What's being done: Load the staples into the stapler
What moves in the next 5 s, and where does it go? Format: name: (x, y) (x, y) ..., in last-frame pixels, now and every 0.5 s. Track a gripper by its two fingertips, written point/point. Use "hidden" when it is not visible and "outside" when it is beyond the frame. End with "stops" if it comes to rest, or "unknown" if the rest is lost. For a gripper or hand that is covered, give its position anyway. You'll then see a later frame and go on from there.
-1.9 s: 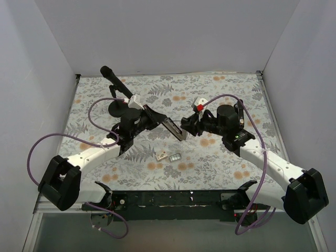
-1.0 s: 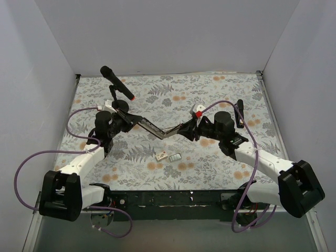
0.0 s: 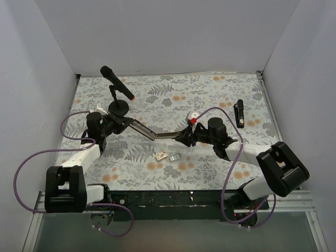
silver metal stapler: (156, 133) (156, 137) (155, 140) (155, 142) (155, 140) (157, 137) stops
robot's left gripper: (131, 120)/(132, 119) (130, 127)/(131, 126) (129, 132)/(129, 131) (129, 138)/(129, 136) (128, 140)/(129, 136) (123, 142)/(126, 132) (117, 143)/(121, 128) (113, 129)/(119, 115) (134, 129)/(142, 117) stops
robot's right gripper: (176, 137)/(179, 133) (176, 143)/(178, 138) (178, 147)/(180, 143) (178, 147)/(180, 142) (179, 144)/(181, 140) (181, 142)/(183, 137) stops

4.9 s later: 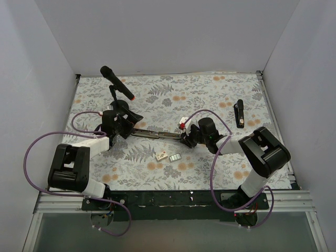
robot's left gripper: (134, 129)/(142, 117) (133, 129)/(141, 117) (134, 130)/(142, 117) (134, 129)/(141, 117) (129, 127)/(138, 115) (120, 126)/(132, 116) (129, 131)/(139, 125) (136, 134)/(143, 131) (142, 137)/(152, 134) (147, 132)/(160, 130) (154, 130)/(163, 130)
robot's right gripper: (181, 140)/(183, 136) (181, 140)/(183, 135) (183, 139)/(188, 132) (183, 137)/(189, 128) (182, 131)/(189, 121) (183, 135)/(191, 125) (186, 137)/(194, 127) (187, 138)/(195, 129) (187, 138)/(195, 129) (189, 135)/(198, 126) (190, 134)/(200, 125)

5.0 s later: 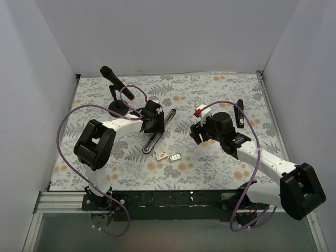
silver metal stapler: (159, 131) (144, 138) (135, 141) stops
black stapler: (239, 113) (239, 113) (239, 113) hidden (239, 113) (239, 114) (236, 116) (217, 127) (203, 137) (199, 141) (196, 141)
robot's left gripper: (154, 131)/(163, 131) (141, 135)/(145, 135) (133, 141)/(136, 139) (123, 136)/(140, 128) (118, 124)/(138, 123) (126, 124)/(145, 128) (132, 125)/(150, 130) (145, 130)/(160, 138) (154, 130)/(168, 132) (163, 126)/(174, 124) (175, 133)/(183, 129)
robot's right gripper: (190, 134)/(200, 125) (190, 134)/(200, 125) (196, 131)/(208, 125) (216, 121)/(232, 121) (237, 105)/(251, 107) (237, 103)/(246, 103) (234, 106)/(238, 106) (203, 119)/(207, 117) (194, 129)/(198, 125) (190, 132)/(193, 129) (188, 132)/(190, 128)

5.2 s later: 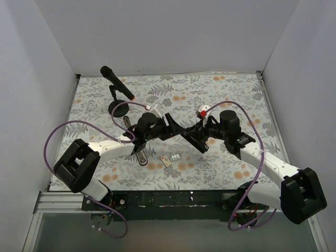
black stapler: (195, 141) (195, 141) (195, 141) (184, 133) (177, 128) (172, 125) (171, 126) (170, 128) (171, 128) (172, 129) (173, 130)
robot's left gripper: (178, 133)/(185, 130) (179, 131)/(184, 128) (183, 132)/(185, 130) (176, 125)/(177, 125) (150, 112)/(151, 111) (147, 110)/(147, 109) (146, 113)/(147, 112) (148, 117)/(148, 116) (149, 117)/(149, 116) stops
robot's right gripper: (187, 132)/(190, 128) (187, 132)/(190, 128) (187, 132)/(190, 128) (186, 129)/(188, 125) (194, 128)/(197, 124) (199, 133)/(203, 131) (205, 139)/(205, 139) (195, 131)/(206, 130) (180, 130)/(188, 123) (176, 131)/(180, 122) (175, 133)/(176, 130)

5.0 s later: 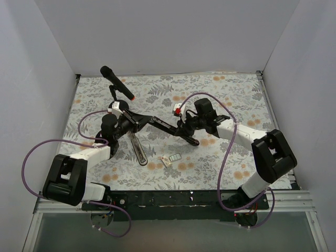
black stapler: (173, 130) (180, 130) (182, 128) (180, 126) (180, 125) (180, 125) (179, 125) (179, 124) (166, 127) (155, 132) (154, 137)
robot's left gripper: (151, 118)/(151, 117) (128, 108)/(138, 101) (107, 120)/(125, 118) (107, 119)/(126, 118) (127, 115)/(144, 119) (162, 110)/(174, 122) (173, 117)/(179, 129) (177, 122)/(180, 127) (165, 125)/(168, 126) (153, 130)/(156, 129) (152, 136)/(155, 135)
robot's right gripper: (175, 133)/(176, 130) (181, 132)/(182, 128) (183, 131)/(184, 127) (180, 128)/(180, 124) (183, 128)/(188, 114) (204, 131)/(220, 125) (211, 134)/(228, 131) (211, 137)/(228, 133) (211, 138)/(228, 134) (210, 138)/(227, 135) (209, 140)/(225, 136)

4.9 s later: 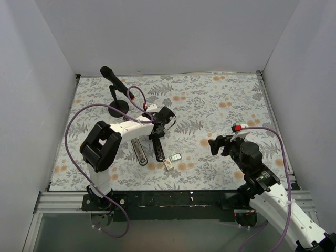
robot's left gripper: (152, 136)/(156, 135) (148, 134)/(151, 133) (147, 133)/(150, 132) (141, 127)/(157, 120) (113, 118)/(131, 111) (100, 128)/(119, 125) (98, 129)/(117, 125) (99, 128)/(119, 125) stops
robot's right gripper: (209, 140)/(225, 136) (209, 141)/(225, 137) (207, 143)/(223, 139) (204, 145)/(220, 141) (189, 143)/(201, 138) (173, 153)/(184, 147) (176, 154)/(179, 153) (177, 155)/(178, 154) (175, 156)/(178, 155) (177, 154)/(179, 153) (177, 153)/(180, 152)

